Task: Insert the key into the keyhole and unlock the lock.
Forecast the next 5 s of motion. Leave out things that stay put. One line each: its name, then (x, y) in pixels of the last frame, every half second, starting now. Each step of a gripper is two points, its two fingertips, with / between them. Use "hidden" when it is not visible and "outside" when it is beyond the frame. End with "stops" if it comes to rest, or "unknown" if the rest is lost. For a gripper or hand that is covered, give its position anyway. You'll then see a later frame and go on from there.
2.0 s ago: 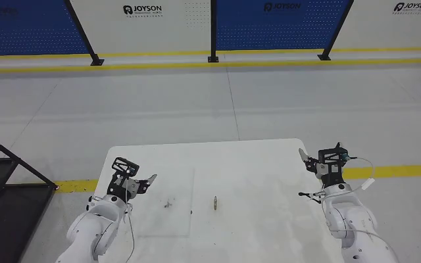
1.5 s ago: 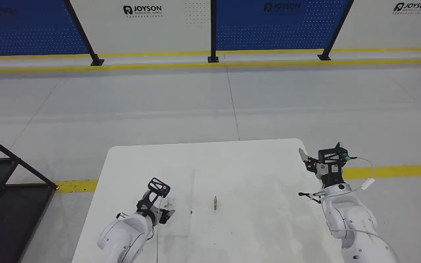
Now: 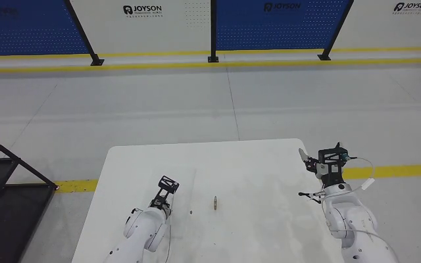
silver key: hidden hidden hidden (166, 177) (166, 177) (166, 177) (172, 175) (189, 177) (193, 178) (196, 172) (205, 173)
brass padlock: (215, 203) (215, 203) (215, 203) (215, 203) (215, 203) (215, 203) (219, 189) (226, 186) (227, 183) (231, 169) (228, 171)
robot's left gripper: (162, 201)/(163, 201) (168, 187)/(168, 187) (164, 177)/(165, 177) (164, 177)/(165, 177) (164, 177)/(165, 177) (164, 177)/(165, 177) (168, 175)/(168, 176) (187, 178)/(187, 179) (188, 179)/(188, 179) (192, 171)/(192, 171) (201, 172)/(201, 173)
robot's right gripper: (294, 146)/(336, 140) (294, 146)/(336, 140) (264, 165)/(302, 154) (208, 211)/(237, 189) (200, 211)/(226, 195) (211, 198)/(212, 197) (213, 183)/(214, 183) (223, 182)/(223, 181) (222, 182)/(222, 181) (227, 163)/(227, 163) (224, 166)/(224, 165)

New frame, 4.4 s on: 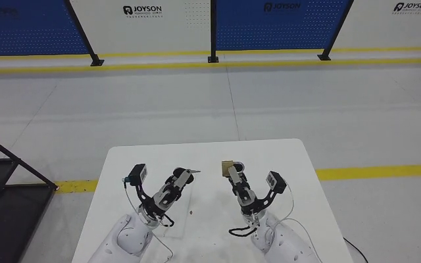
silver key: (194, 172) (205, 172) (207, 174) (210, 174) (211, 174) (212, 173) (213, 173) (212, 172) (211, 170) (207, 168) (214, 167)
robot's left gripper: (189, 171)/(189, 171) (200, 172)/(200, 172) (204, 175)/(204, 175) (205, 174)/(205, 175) (206, 174)/(206, 174) (206, 173)/(206, 173) (207, 172)/(207, 173) (207, 171)/(207, 172) (206, 170)/(206, 170) (201, 167)/(201, 167) (208, 168)/(208, 168)

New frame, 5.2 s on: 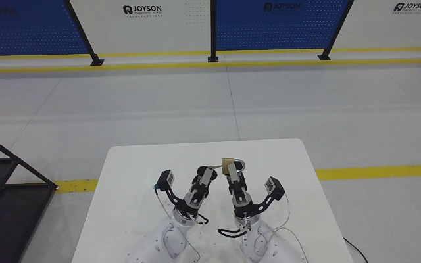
brass padlock: (232, 166) (232, 166) (232, 166) (232, 166) (232, 166) (229, 165) (226, 167) (226, 168) stops
robot's left gripper: (210, 168)/(210, 168) (210, 168)/(210, 169) (209, 171)/(209, 171) (211, 170)/(211, 170) (211, 169)/(211, 170) (210, 169)/(210, 169) (211, 170)/(211, 170) (205, 163)/(206, 179) (206, 166)/(207, 184) (209, 168)/(209, 177) (211, 171)/(211, 174)
robot's right gripper: (229, 160)/(229, 160) (229, 160)/(229, 160) (229, 160)/(229, 160) (229, 160)/(229, 160) (228, 159)/(228, 158) (225, 160)/(225, 159) (220, 163)/(220, 163) (222, 162)/(222, 161) (220, 163)/(221, 163) stops

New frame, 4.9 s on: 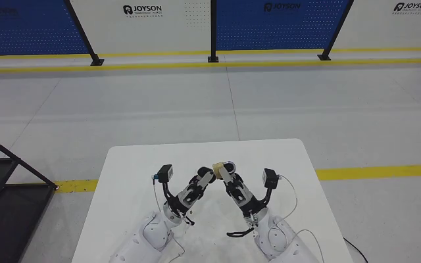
silver key: (215, 172) (215, 172) (215, 174) (217, 175) (218, 176) (218, 178) (219, 179) (220, 180) (222, 181) (214, 180) (201, 187)
brass padlock: (223, 169) (223, 169) (223, 170) (223, 171) (224, 171) (224, 172) (225, 173) (225, 173) (227, 172) (218, 170) (203, 178)
robot's left gripper: (211, 170)/(211, 175) (211, 173)/(211, 173) (211, 173)/(211, 174) (213, 176)/(213, 176) (214, 178)/(214, 178) (214, 181)/(214, 181) (215, 183)/(216, 183) (216, 186)/(216, 186) (213, 184)/(215, 187) (175, 167)/(197, 196) (131, 167)/(150, 184)
robot's right gripper: (218, 164)/(219, 164) (218, 164)/(218, 164) (219, 164)/(220, 164) (218, 166)/(218, 165) (219, 165)/(219, 165) (219, 165)/(220, 165) (220, 165)/(220, 164) (220, 164)/(220, 164) (220, 164)/(220, 164) (216, 160)/(217, 160) (186, 184)/(187, 184)

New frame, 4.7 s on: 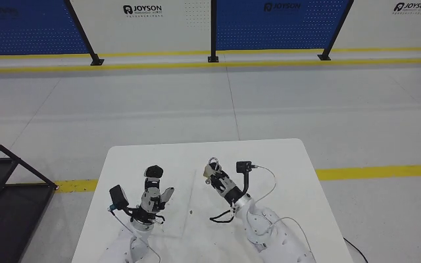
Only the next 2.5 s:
silver key: (209, 179) (197, 193) (185, 207) hidden (183, 210) (183, 210)
brass padlock: (211, 169) (198, 185) (184, 200) stops
robot's left gripper: (154, 166)/(173, 192) (128, 165)/(147, 180) (130, 169)/(147, 183) (134, 167)/(152, 182) (137, 169)/(156, 187) (149, 177)/(168, 202)
robot's right gripper: (204, 163)/(204, 163) (177, 197)/(178, 196) (168, 201)/(173, 200) (158, 205)/(187, 194) (171, 192)/(200, 177) (210, 193)/(240, 170)

